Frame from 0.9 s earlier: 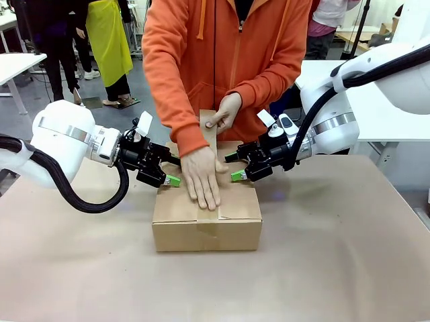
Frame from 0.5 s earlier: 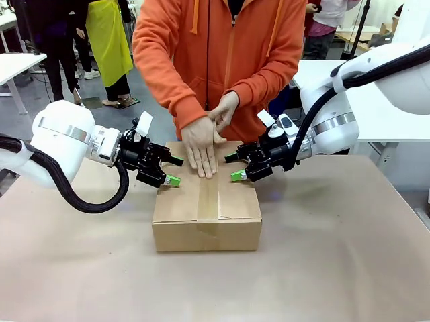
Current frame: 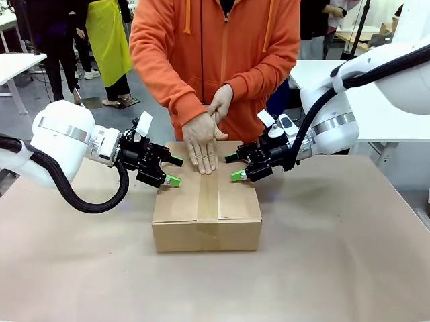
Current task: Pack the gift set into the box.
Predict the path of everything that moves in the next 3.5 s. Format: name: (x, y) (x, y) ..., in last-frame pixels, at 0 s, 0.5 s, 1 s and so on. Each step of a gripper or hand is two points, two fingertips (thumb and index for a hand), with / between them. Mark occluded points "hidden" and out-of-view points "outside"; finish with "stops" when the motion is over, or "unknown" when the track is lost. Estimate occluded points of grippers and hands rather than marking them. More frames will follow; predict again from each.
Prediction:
brown packing tape roll: (210, 118) hidden hidden hidden (232, 137) hidden hidden hidden
hand on the left: (228, 136)/(214, 169) (221, 139)/(214, 169) (219, 139)/(217, 165) (218, 135)/(221, 153) (189, 140)/(197, 152) outside outside outside
hand on the right: (208, 115)/(213, 125) (210, 128)/(213, 136) (209, 132)/(212, 141) (207, 128)/(216, 140) (222, 129)/(238, 141) (236, 140)/(245, 152) (247, 150)/(254, 158) (245, 148)/(252, 156)
robot's left gripper: (179, 183)/(182, 163) (179, 183)/(182, 163) (179, 183)/(182, 163) (179, 183)/(182, 163) (179, 183)/(182, 163) (179, 183)/(182, 163) (143, 145)/(147, 124) (67, 151)/(66, 133)
robot's right gripper: (227, 161)/(232, 177) (227, 162)/(232, 177) (227, 161)/(232, 177) (227, 161)/(232, 177) (227, 161)/(232, 177) (227, 161)/(232, 177) (265, 136)/(270, 153) (341, 129)/(336, 144)

